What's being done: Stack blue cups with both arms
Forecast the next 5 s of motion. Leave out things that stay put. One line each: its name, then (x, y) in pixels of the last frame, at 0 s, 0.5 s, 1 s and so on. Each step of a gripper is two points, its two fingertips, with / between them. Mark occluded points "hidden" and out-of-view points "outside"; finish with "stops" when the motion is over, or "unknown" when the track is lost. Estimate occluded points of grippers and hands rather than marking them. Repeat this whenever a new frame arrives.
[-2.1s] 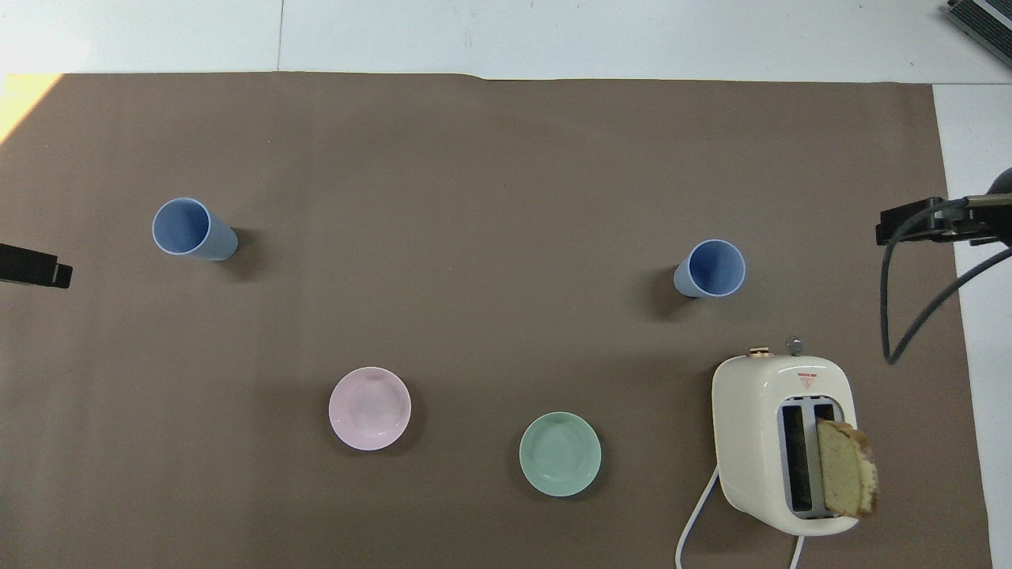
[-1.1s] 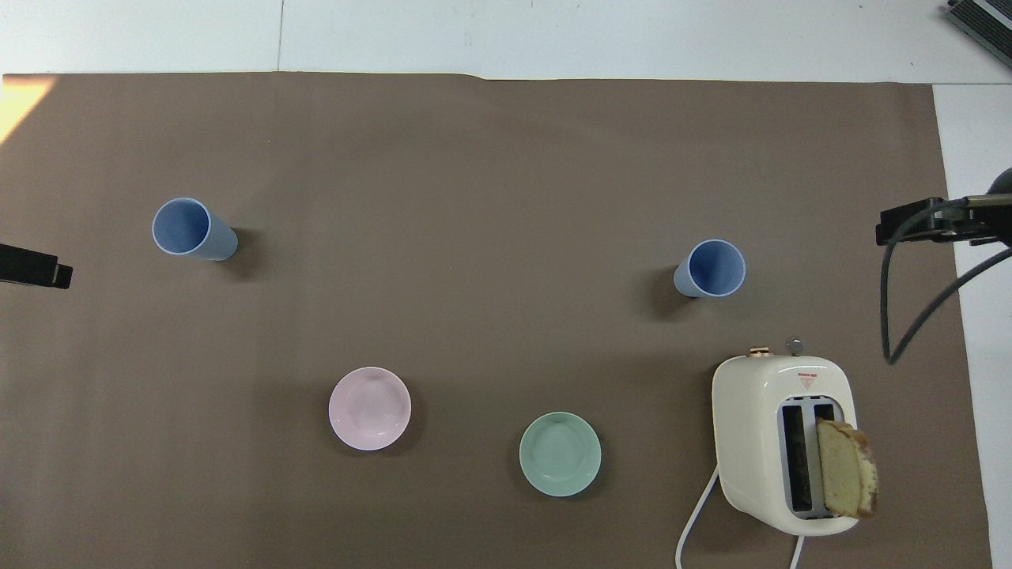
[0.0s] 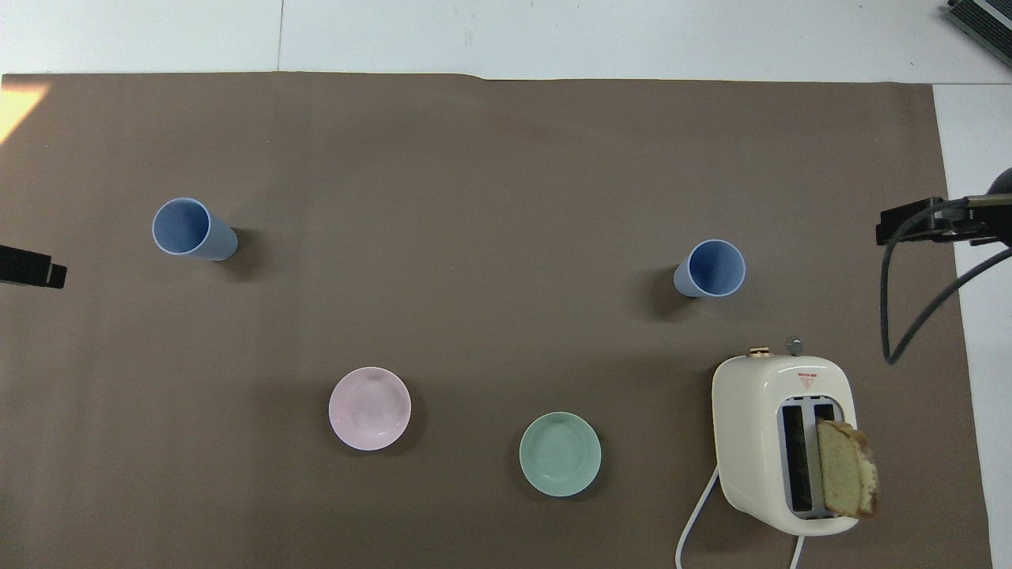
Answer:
blue cup: (193, 231) (193, 231) (193, 231) (193, 231) (193, 231) (193, 231) (193, 231) (197, 231) (221, 230) (305, 238) (442, 271)
robot's left gripper: (53, 275)/outside (69, 260)/outside (98, 245)/(20, 241) (142, 231)/(75, 228) (168, 218)/(111, 215) (174, 222)/(124, 220) (181, 226)/(142, 225) (168, 230)/(165, 229) (201, 223)/(198, 223) (331, 239)/(328, 239) (423, 268)/(420, 268)

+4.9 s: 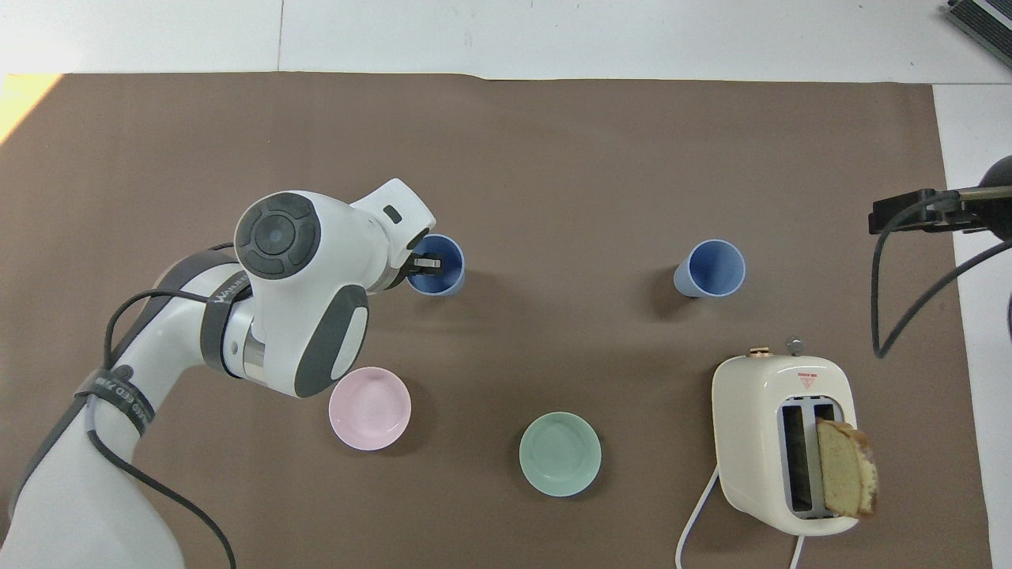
blue cup: (435, 266) (460, 286) stops
blue cup: (710, 269) (710, 269) (710, 269) (710, 269) (710, 269) (710, 269) (710, 267) (705, 251) (626, 226) (512, 239) (463, 251)
robot's left gripper: (404, 260)/(401, 260) (437, 283)/(433, 283) (447, 284)/(418, 284) (423, 270)/(361, 272) (282, 251)/(210, 249) (149, 248)/(67, 239) (123, 247)/(37, 236) (122, 254)/(37, 243) (118, 258)/(33, 248) stops
robot's right gripper: (965, 223)/(877, 224) (958, 223)/(870, 225) (928, 238)/(845, 240) (832, 235)/(764, 242) (784, 253)/(724, 260) (767, 263)/(724, 268) (739, 265)/(736, 265) (736, 247)/(733, 248) (662, 225)/(659, 225) (555, 242)/(551, 241) (489, 261)/(485, 260)

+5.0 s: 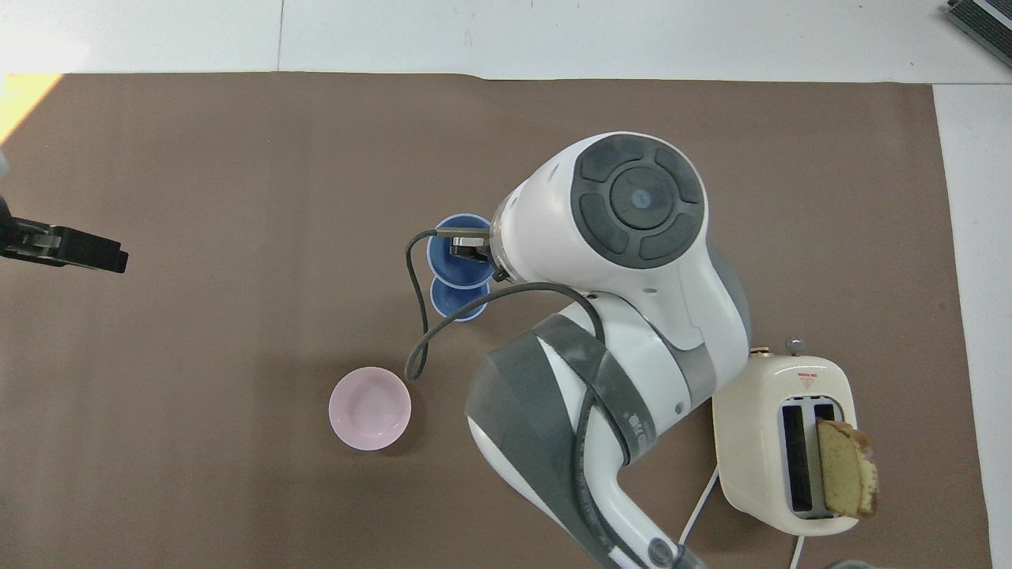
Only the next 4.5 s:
blue cup: (463, 251) (455, 266) (457, 272) (451, 280) (449, 283) (459, 289) stops
robot's right gripper: (489, 261)/(485, 260) (494, 274)/(491, 274) (493, 275)/(490, 275) (484, 285)/(481, 285) (487, 291)/(483, 291) (493, 294)/(477, 292) (536, 286)/(473, 280) (700, 243)/(623, 234) (835, 254)/(745, 245) (902, 256)/(815, 255)

